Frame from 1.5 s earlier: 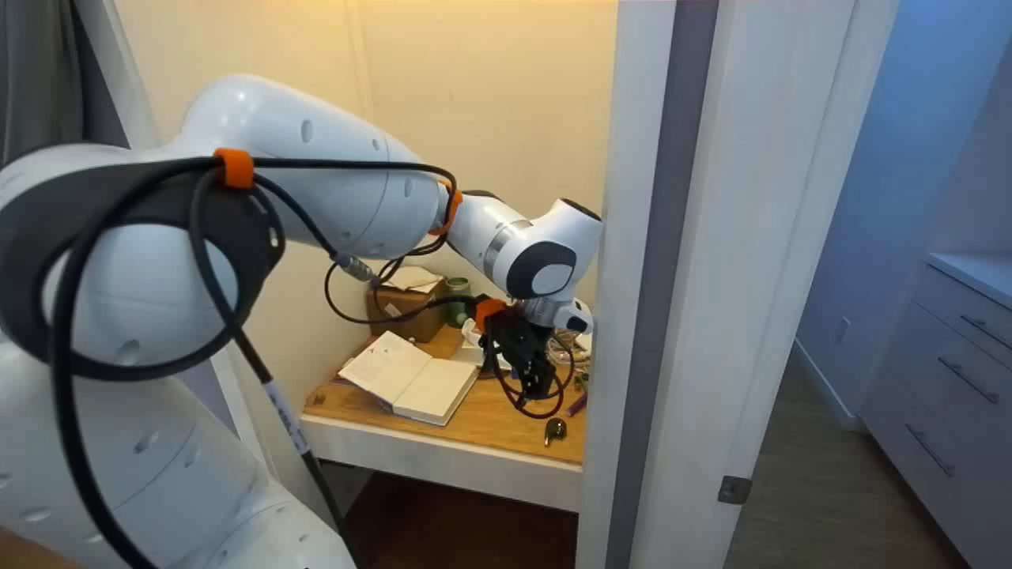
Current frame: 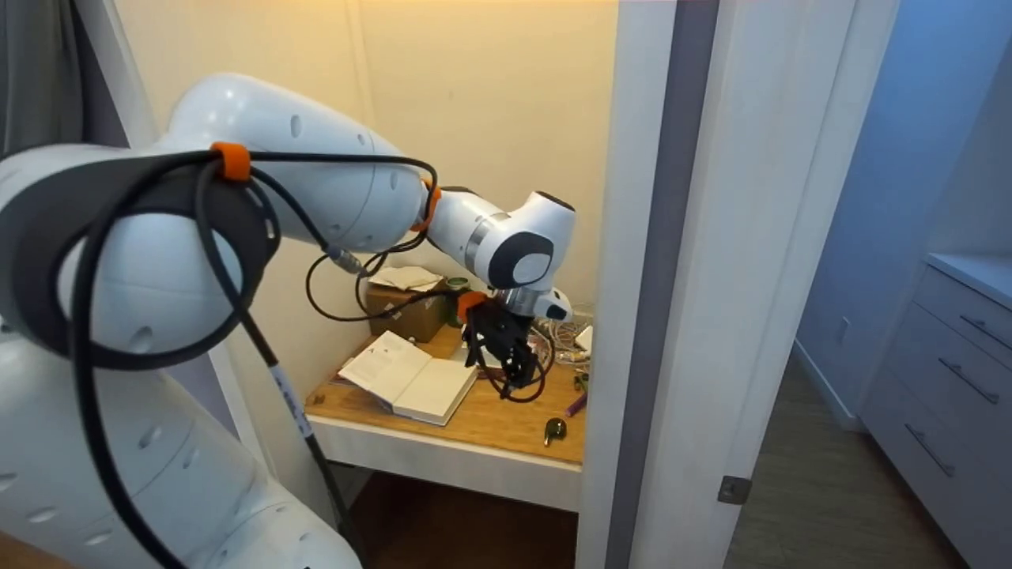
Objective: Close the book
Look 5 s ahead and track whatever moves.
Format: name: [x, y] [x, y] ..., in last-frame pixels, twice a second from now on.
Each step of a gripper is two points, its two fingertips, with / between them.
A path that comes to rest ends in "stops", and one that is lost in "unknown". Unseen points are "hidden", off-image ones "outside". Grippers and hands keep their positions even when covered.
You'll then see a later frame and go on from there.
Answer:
gripper: [504, 396]/[472, 368] [455, 368]/[423, 347] [435, 357]/[404, 340] [427, 352]/[394, 338] [394, 347]/[359, 338] [383, 353]/[348, 345] [375, 355]/[340, 350] [360, 356]/[324, 354] [358, 360]/[324, 359] [363, 362]/[330, 365] [368, 362]/[336, 368]

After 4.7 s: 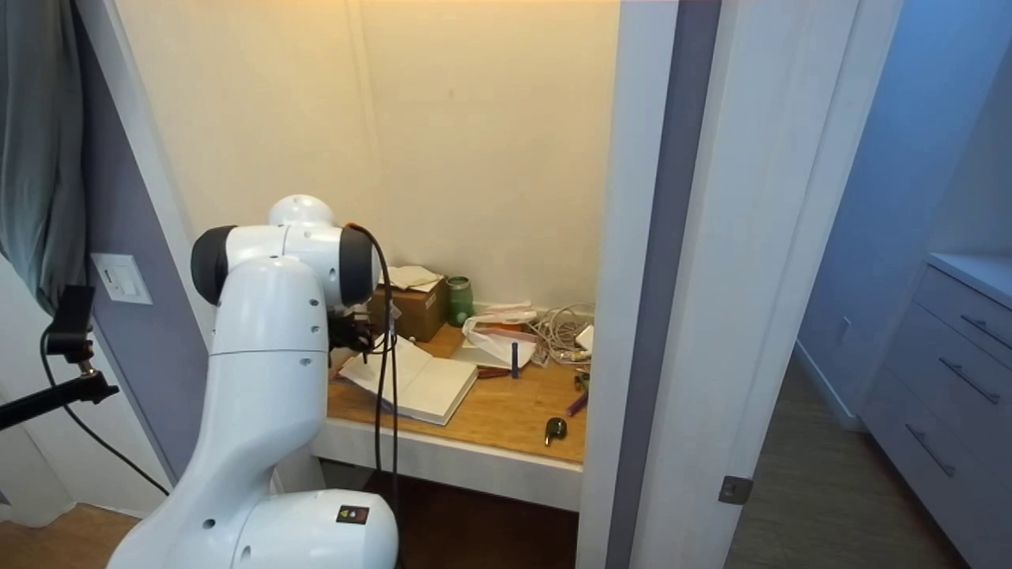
paperback book: [410, 379] [410, 379] [410, 379] [411, 379] [413, 377] [417, 376] [422, 377] [427, 381] [431, 384] stops
gripper: [365, 362]/[333, 366] [370, 363]/[338, 369] [372, 364]/[341, 371] [378, 364]/[348, 372] [389, 361]/[359, 370] [400, 356]/[371, 364] [419, 349]/[391, 359] [431, 355]/[403, 364] [437, 362]/[410, 371] [442, 355]/[416, 365] [434, 336]/[406, 345]

